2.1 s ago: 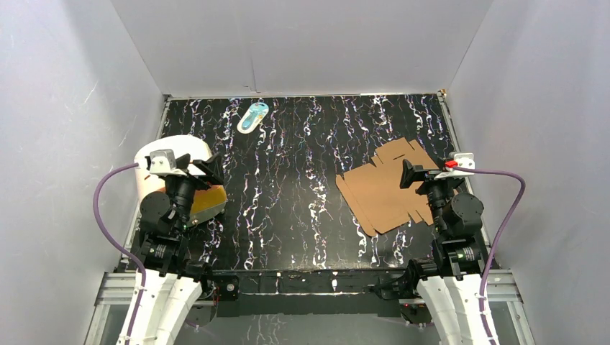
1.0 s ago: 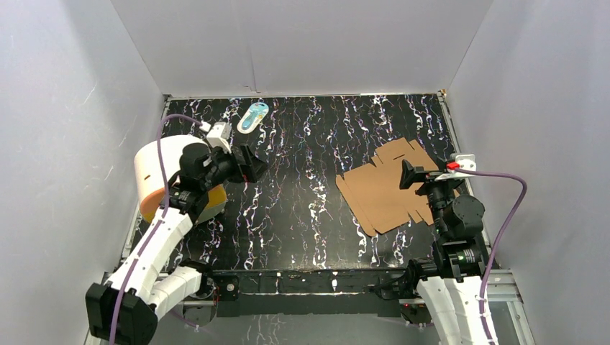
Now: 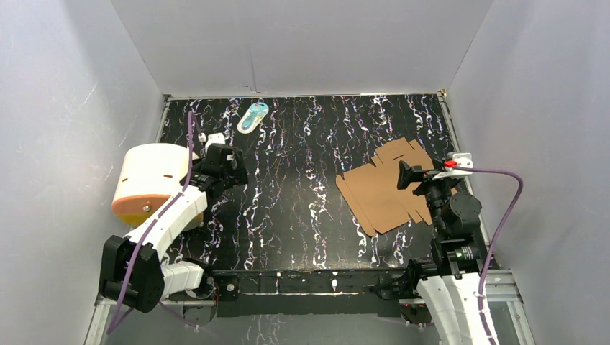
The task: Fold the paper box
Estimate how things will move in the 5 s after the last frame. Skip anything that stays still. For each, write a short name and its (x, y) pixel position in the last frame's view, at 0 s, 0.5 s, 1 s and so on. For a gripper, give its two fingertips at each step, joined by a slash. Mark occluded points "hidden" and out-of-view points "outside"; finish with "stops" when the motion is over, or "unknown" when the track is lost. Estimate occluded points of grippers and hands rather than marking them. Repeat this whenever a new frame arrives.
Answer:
flat brown cardboard box blank: (392, 186) (392, 186) (391, 186) (373, 190) (341, 197) (335, 198) (335, 198) (335, 198) (326, 201) (311, 205) (304, 207)
robot's left gripper: (210, 182)/(239, 176) (201, 182)/(229, 174) (225, 176)/(251, 173) (230, 177)/(256, 175) (231, 177)/(257, 174) (234, 179)/(259, 174) (247, 184)/(270, 176) (245, 184)/(269, 179) (245, 185)/(269, 182) (247, 185)/(270, 178) (248, 165)/(269, 155)
robot's right gripper: (401, 160)/(432, 159) (385, 157)/(411, 159) (374, 168)/(398, 171) (353, 174)/(376, 172) (306, 199)/(325, 187) (295, 202)/(312, 186) (358, 168)/(382, 168) (369, 174)/(393, 178) (362, 176)/(384, 178) (336, 182)/(356, 179) (334, 169)/(354, 166)

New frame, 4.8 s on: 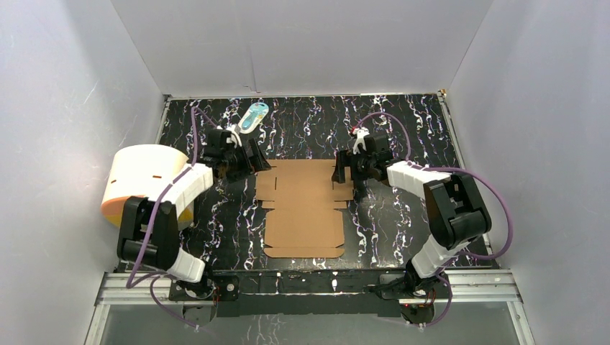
robot's left gripper: (248, 176)/(270, 167) (254, 164)/(274, 154) (259, 165)/(278, 155) (265, 165)/(282, 154) (267, 164)/(279, 155) (273, 161)/(281, 157) (282, 163)/(289, 160) (265, 168)/(280, 163) (255, 185)/(269, 177) (256, 188)/(269, 182) (261, 189)/(262, 188)
robot's right gripper: (333, 178)/(353, 175) (330, 166)/(350, 163) (322, 165)/(339, 163) (318, 169)/(335, 167) (317, 168)/(333, 167) (316, 168)/(333, 166) (315, 168)/(332, 166) (316, 168)/(333, 166) (319, 177)/(336, 174) (320, 182)/(337, 180) (319, 183)/(335, 180)

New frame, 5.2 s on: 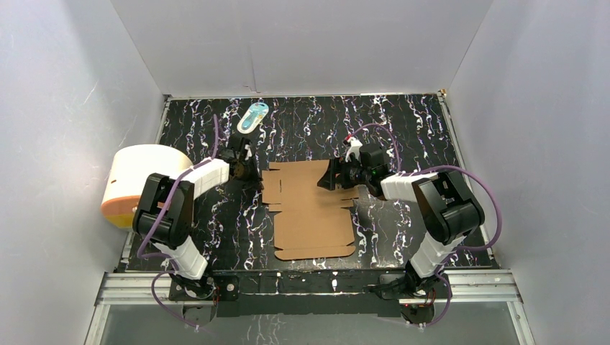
robot's left gripper: (262, 188)/(263, 187) (270, 185)/(271, 184) (269, 188)/(278, 187) (278, 186)/(288, 184) (286, 185)/(295, 183) (259, 179)/(274, 173) (262, 192)/(271, 187) (272, 185)/(273, 185) (275, 186)/(284, 186) (280, 187)/(291, 187) (269, 187)/(288, 184)

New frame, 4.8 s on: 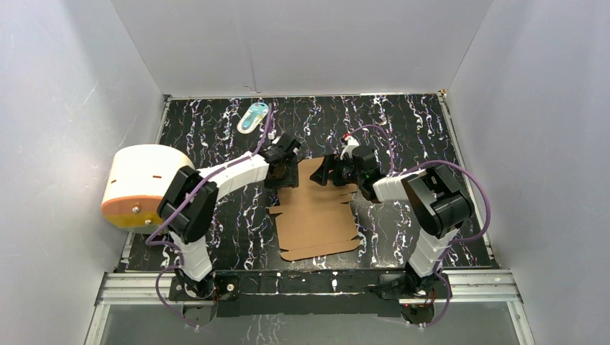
robot's left gripper: (275, 186)/(291, 185) (260, 197)/(281, 191) (267, 211)/(285, 202) (267, 212)/(285, 202) (267, 211)/(285, 203) (271, 210)/(287, 201) (279, 205)/(295, 197) (285, 208)/(301, 199) (278, 191)/(296, 184) (280, 177)/(298, 170) (289, 173)/(305, 167)
robot's right gripper: (311, 177)/(327, 176) (316, 180)/(334, 178) (326, 194)/(345, 191) (326, 194)/(344, 191) (325, 194)/(344, 191) (325, 193)/(343, 190) (324, 192)/(342, 189) (324, 192)/(342, 189) (323, 189)/(343, 186) (331, 157)/(350, 155) (334, 157)/(348, 159)

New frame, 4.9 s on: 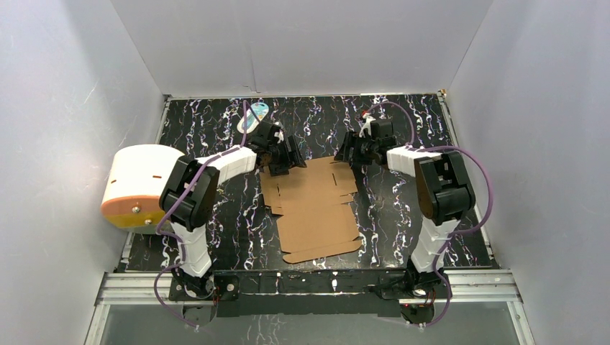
flat brown cardboard box blank: (314, 209) (314, 207) (315, 207) (308, 211) (298, 214) stops
robot's right gripper: (335, 158)/(350, 160) (329, 154)/(343, 155) (332, 153)/(346, 153) (340, 170)/(346, 170) (333, 174)/(336, 174) (323, 178)/(326, 178) (314, 178)/(319, 178) (336, 182)/(347, 182) (339, 196)/(343, 197) (330, 188)/(333, 188) (316, 190)/(322, 190)

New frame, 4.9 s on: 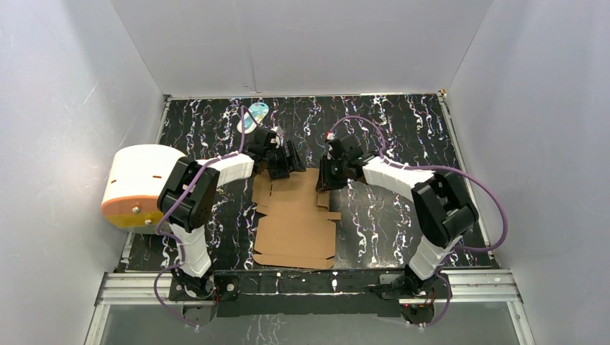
robot's left gripper: (290, 177)/(305, 171) (290, 177)/(305, 171) (290, 177)/(305, 171) (290, 177)/(305, 171) (290, 178)/(305, 172) (290, 178)/(305, 172) (290, 178)/(305, 172) (290, 178)/(305, 172) (286, 183)/(303, 177) (291, 208)/(310, 206) (292, 208)/(311, 204)
robot's right gripper: (316, 189)/(322, 189) (320, 182)/(329, 181) (338, 167)/(352, 168) (332, 174)/(349, 175) (326, 170)/(342, 171) (326, 169)/(340, 170) (320, 165)/(332, 167) (314, 164)/(325, 165) (328, 165)/(343, 165) (337, 198)/(352, 199) (332, 216)/(347, 218)

